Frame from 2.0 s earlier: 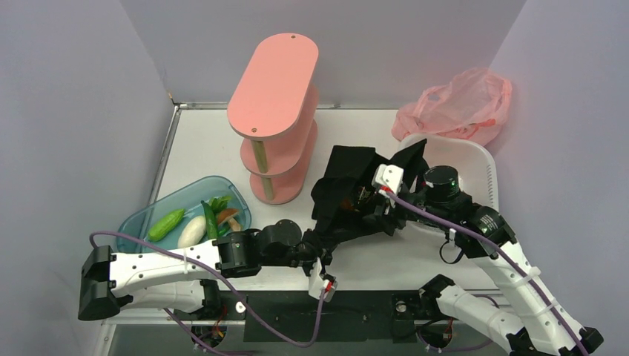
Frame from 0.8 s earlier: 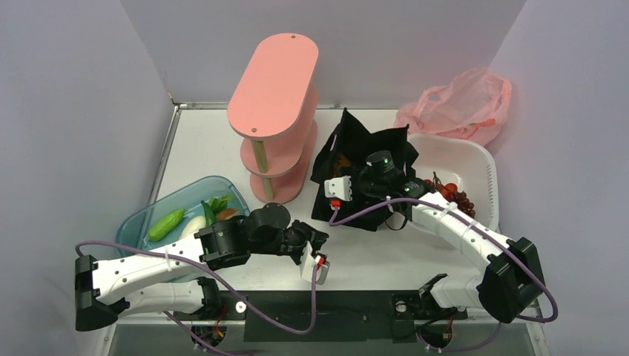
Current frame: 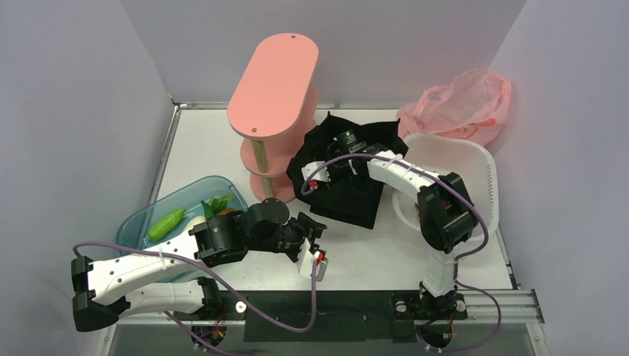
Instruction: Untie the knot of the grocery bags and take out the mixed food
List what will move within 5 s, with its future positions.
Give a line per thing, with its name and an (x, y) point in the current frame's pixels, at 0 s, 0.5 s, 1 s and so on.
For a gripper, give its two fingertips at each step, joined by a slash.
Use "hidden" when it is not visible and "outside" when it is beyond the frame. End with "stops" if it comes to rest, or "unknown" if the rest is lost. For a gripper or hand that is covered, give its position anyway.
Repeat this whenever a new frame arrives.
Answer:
orange chip bag: hidden (359, 152) (360, 144) (354, 134) (360, 109) (365, 96) (362, 114) (354, 134) (351, 156) (348, 170) (346, 166)
robot's left gripper: (325, 228)/(321, 243) (323, 225)/(319, 239) (320, 185)/(323, 205) (317, 161)/(325, 182) (311, 124)/(326, 147) (333, 113)/(350, 135) (353, 122)/(363, 133) (331, 157)/(331, 160) (323, 170)/(322, 172) (329, 158)/(328, 161) (318, 152)/(318, 155)
robot's right gripper: (330, 184)/(326, 170) (338, 180)/(338, 180) (350, 155)/(350, 155) (365, 119)/(365, 119) (382, 72)/(382, 72) (385, 74)/(385, 74) (379, 99)/(379, 99) (390, 136)/(416, 114) (380, 155)/(403, 135) (355, 197)/(369, 160) (401, 171)/(408, 163)

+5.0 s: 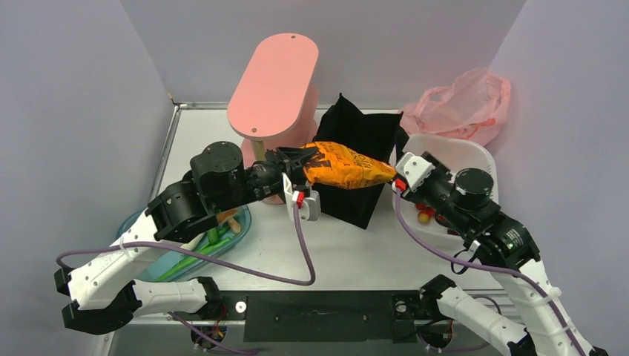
orange chip bag: (347, 166) (350, 150) (338, 155) (363, 149) (363, 158) (375, 203) (357, 208) (318, 153) (203, 53) (185, 97) (227, 122)
robot's left gripper: (317, 151)/(318, 154) (317, 132)/(318, 136) (320, 143)/(324, 160) (251, 133)/(269, 149) (274, 116)/(286, 127) (317, 165)/(318, 192) (338, 186)/(338, 216) (312, 175)/(313, 177) (159, 53)/(162, 53) (164, 104)/(166, 105) (211, 122)/(213, 123)
robot's right gripper: (401, 172)/(411, 159) (385, 187)/(406, 150) (353, 154)/(353, 154) (376, 119)/(376, 119) (365, 134)/(365, 134) (357, 186)/(357, 186) (342, 209)/(342, 209) (345, 194)/(346, 173) (379, 145)/(407, 116) (385, 151)/(413, 123) (369, 150)/(391, 132)

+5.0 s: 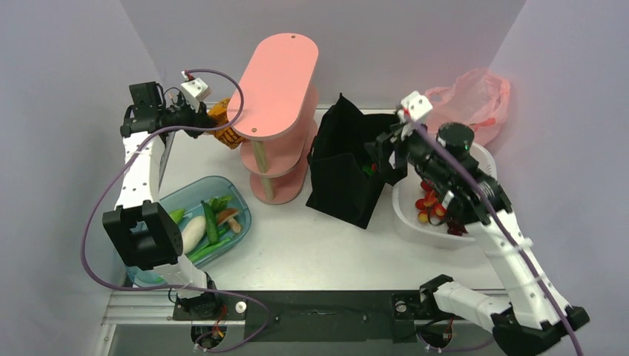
black fabric grocery bag: (356, 163) (356, 163) (353, 165) (347, 168) (342, 170) (340, 170) (341, 170) (343, 170) stops
orange chip bag: (230, 124) (242, 124) (254, 126) (264, 130) (270, 132) (272, 134) (274, 135) (275, 136) (277, 136) stops
robot's left gripper: (213, 120)/(214, 121) (222, 116)/(223, 117) (230, 114)/(231, 116) (238, 112)/(239, 113) (239, 111)/(239, 113) (242, 112)/(243, 113) (235, 108)/(240, 114) (198, 104)/(209, 107) (228, 128)/(236, 128) (243, 110)/(250, 108) (246, 98)/(255, 96)
robot's right gripper: (368, 144)/(388, 129) (319, 113)/(328, 114) (307, 129)/(310, 130) (284, 135)/(290, 136) (273, 133)/(279, 134) (271, 134)/(274, 135) (271, 132)/(271, 132) (282, 129)/(282, 129) (293, 127)/(293, 127) (295, 135)/(295, 135) (297, 134)/(303, 136)

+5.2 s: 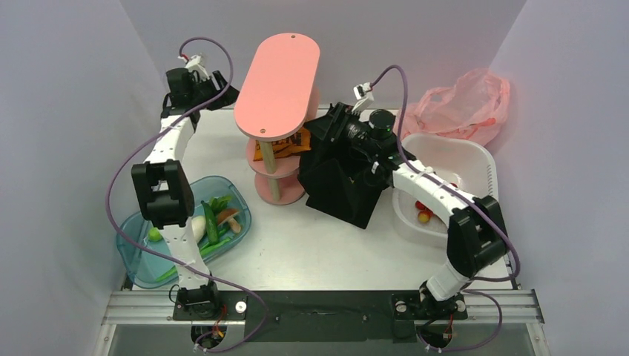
black fabric grocery bag: (347, 168) (348, 168) (353, 171) (357, 173) (354, 181) (349, 194) (346, 201) (341, 213) (333, 223) stops
robot's left gripper: (228, 97)/(239, 94) (202, 93)/(216, 93) (259, 120)/(271, 141) (337, 177)/(336, 201) (339, 210)/(339, 211) (324, 243)/(324, 243) (326, 245)/(326, 245) (310, 259)/(310, 259) (302, 268)/(302, 268) stops
robot's right gripper: (307, 124)/(317, 125) (342, 136)/(351, 132) (385, 184)/(396, 169) (386, 191)/(399, 175) (384, 192)/(398, 177) (382, 204)/(393, 188) (368, 206)/(371, 188) (364, 222)/(350, 205) (360, 229)/(336, 213) (361, 227)/(339, 213) (356, 230)/(342, 221)

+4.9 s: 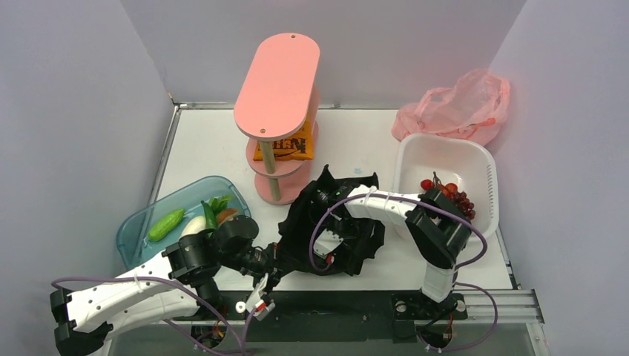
black fabric grocery bag: (329, 223) (332, 220) (334, 216) (333, 216) (334, 213) (336, 210) (338, 208) (339, 207) stops
green glass bottle: hidden hidden (346, 201) (330, 169) (323, 98) (302, 68) (286, 82) stops
robot's left gripper: (301, 266)/(301, 266) (302, 261)/(302, 261) (304, 251)/(304, 251) (305, 247)/(305, 247) (305, 247)/(305, 247) (308, 244)/(308, 244) (310, 242)/(310, 242) (308, 235)/(303, 245) (292, 224)/(289, 241) (286, 223)/(287, 244) (301, 219)/(301, 242)
robot's right gripper: (358, 229)/(344, 220) (343, 221)/(332, 205) (337, 218)/(334, 200) (319, 185)/(323, 168) (310, 95)/(321, 79) (283, 79)/(297, 65) (270, 90)/(283, 74) (266, 90)/(280, 73) (261, 81)/(282, 56) (280, 71)/(305, 43) (338, 126)/(359, 99)

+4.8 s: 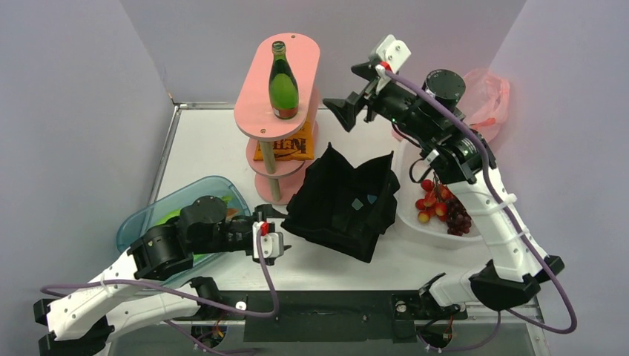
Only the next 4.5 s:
pink plastic bag: (458, 109) (458, 109) (458, 109) (458, 109) (458, 106) (453, 46) (420, 100) (415, 172) (418, 178) (415, 180)
robot's left gripper: (292, 219)/(293, 242) (312, 216)/(311, 239) (314, 210)/(312, 233) (308, 194)/(308, 216) (309, 183)/(311, 205) (319, 152)/(328, 179) (324, 134)/(337, 163) (312, 158)/(324, 185) (340, 152)/(348, 181) (373, 165)/(373, 165)
robot's right gripper: (326, 98)/(350, 71) (388, 111)/(412, 96) (450, 103)/(475, 102) (417, 119)/(439, 115) (424, 114)/(424, 114) (468, 62)/(468, 62) (427, 161)/(427, 161) (410, 246)/(410, 246) (411, 250)/(411, 250) (410, 252)/(415, 242)

